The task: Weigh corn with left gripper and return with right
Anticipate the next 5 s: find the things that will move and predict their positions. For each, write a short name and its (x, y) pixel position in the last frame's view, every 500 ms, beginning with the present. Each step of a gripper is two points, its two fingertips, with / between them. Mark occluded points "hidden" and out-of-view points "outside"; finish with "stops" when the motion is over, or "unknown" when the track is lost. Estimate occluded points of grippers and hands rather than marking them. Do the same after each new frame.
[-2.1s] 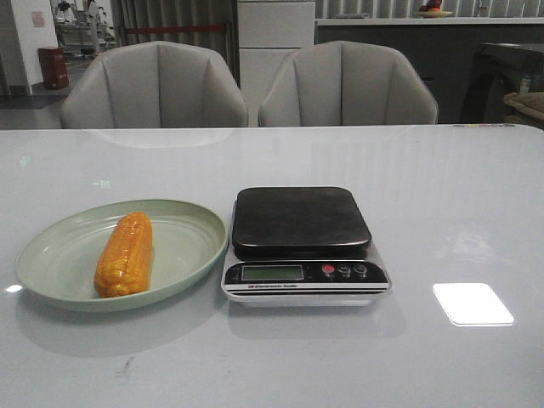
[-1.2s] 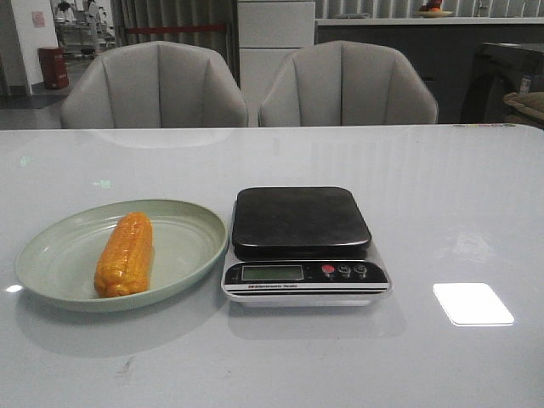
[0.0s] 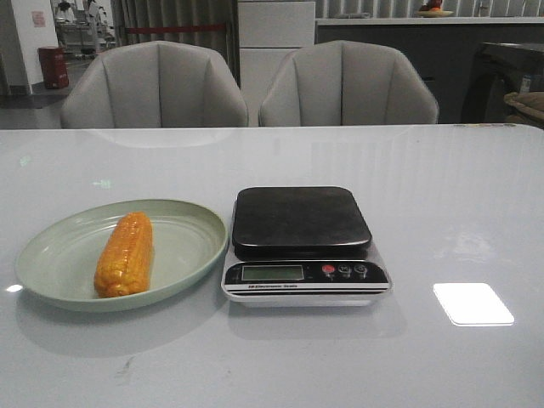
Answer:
orange corn cob: (124, 254) (124, 254) (124, 254) (124, 254) (124, 254) (166, 193) (240, 169) (286, 192) (287, 200) stops
robot's left gripper: outside outside outside/(11, 114) (74, 204)/(139, 202) (98, 276)/(161, 273) (160, 221)/(190, 218) (240, 169)/(269, 165) (284, 217)/(325, 214) (270, 206)/(316, 208) (188, 147)/(237, 144) (33, 144)/(89, 141)

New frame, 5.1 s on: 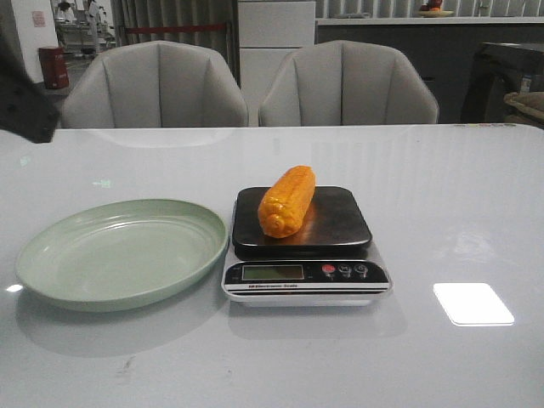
orange corn cob: (287, 201) (287, 201) (287, 201) (287, 201) (287, 201) (287, 201) (287, 201) (282, 195) (264, 176) (228, 172) (137, 231)
robot's left gripper: outside/(51, 146) outside outside stops
robot's right gripper: outside outside outside outside outside outside (379, 54)/(448, 70) (274, 159)/(338, 168) (263, 216)/(319, 224) (188, 179)/(235, 189) (103, 260)/(155, 268)

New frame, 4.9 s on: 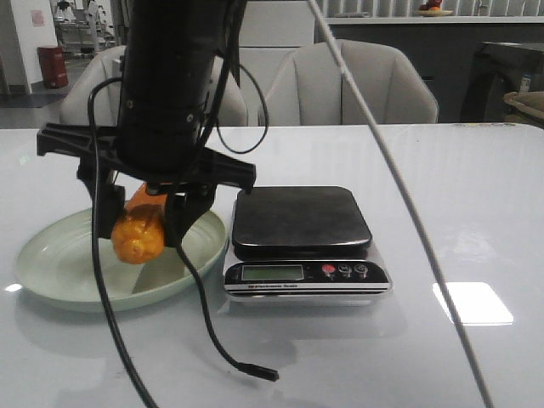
orange corn cob: (143, 223) (120, 255) stops
robot's right gripper: (114, 244)/(165, 253) (94, 237)/(160, 251) (228, 119)/(291, 120) (409, 104)/(478, 104) outside outside outside stops

